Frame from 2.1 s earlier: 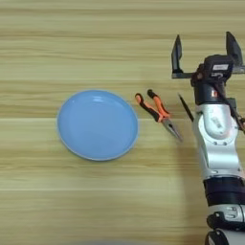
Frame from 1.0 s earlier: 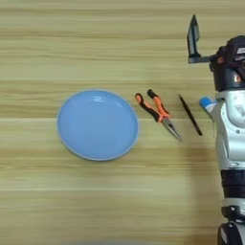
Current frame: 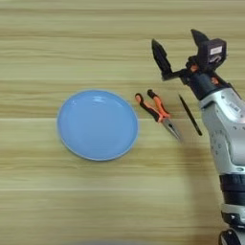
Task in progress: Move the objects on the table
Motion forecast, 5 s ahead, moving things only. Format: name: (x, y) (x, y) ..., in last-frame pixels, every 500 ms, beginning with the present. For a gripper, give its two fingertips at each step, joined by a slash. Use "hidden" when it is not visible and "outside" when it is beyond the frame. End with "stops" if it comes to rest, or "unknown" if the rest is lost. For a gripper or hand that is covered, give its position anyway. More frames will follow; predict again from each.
blue round plate: (98, 125) (98, 125) (98, 125) (98, 125) (98, 125) (95, 127) (90, 137) (86, 144) (83, 150) stops
black robot gripper: (153, 39)/(191, 29) (133, 60)/(164, 46) (111, 87)/(137, 71) (97, 100)/(119, 83) (94, 111)/(114, 93) (85, 115)/(106, 96) (89, 130)/(106, 101) (95, 129)/(108, 101) (100, 128)/(111, 101) (123, 103)/(142, 82) (141, 104)/(166, 90)

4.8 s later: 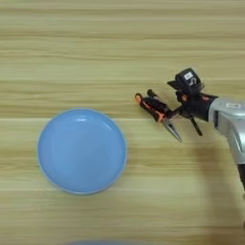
blue round plate: (82, 151) (82, 151) (82, 151) (82, 151) (82, 151) (82, 151) (82, 151) (82, 151) (82, 151) (84, 152) (96, 157)
orange and black pliers: (158, 114) (158, 114) (158, 114) (148, 110) (133, 104) (118, 97) (108, 93) (98, 84) (89, 101) (86, 126) (83, 139)
black robot gripper: (142, 99)/(167, 83) (140, 112)/(165, 100) (142, 111)/(162, 101) (135, 109)/(152, 99) (122, 105)/(138, 94) (110, 102)/(124, 89) (102, 100)/(115, 86) (91, 93)/(105, 76) (84, 112)/(96, 93) (82, 138)/(91, 118) (78, 149)/(84, 131)

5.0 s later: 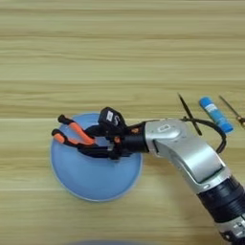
blue glue stick: (216, 114) (216, 114) (216, 114) hidden hidden hidden (216, 114) (216, 114) (215, 114) (212, 111) (207, 95)
black robot gripper: (78, 149)/(84, 131) (76, 149)/(83, 132) (72, 131)/(85, 104) (104, 92)/(123, 65) (138, 92)/(160, 69) (170, 102)/(196, 85) (197, 111)/(224, 99) (201, 116)/(221, 107) (205, 118)/(219, 112) (205, 114)/(217, 108) (198, 98)/(210, 91)

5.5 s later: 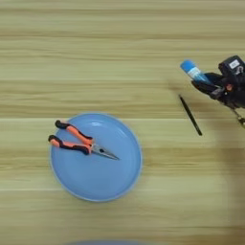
blue glue stick: (201, 78) (164, 78) (124, 97) (103, 135) (97, 160) (96, 172) (95, 178) stops
black robot gripper: (191, 82)/(203, 74) (155, 83)/(166, 72) (117, 103)/(125, 89) (97, 143)/(103, 128) (92, 168)/(97, 152) (91, 176)/(94, 160) (93, 154)/(99, 130) (124, 113)/(139, 88) (168, 102)/(187, 81) (214, 99)/(235, 82) (227, 110)/(243, 94)

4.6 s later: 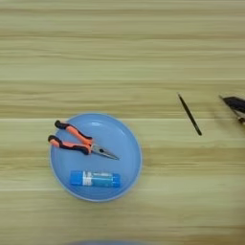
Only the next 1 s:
black robot gripper: (223, 99)/(243, 82) (228, 112)/(243, 97) (233, 126)/(243, 113)

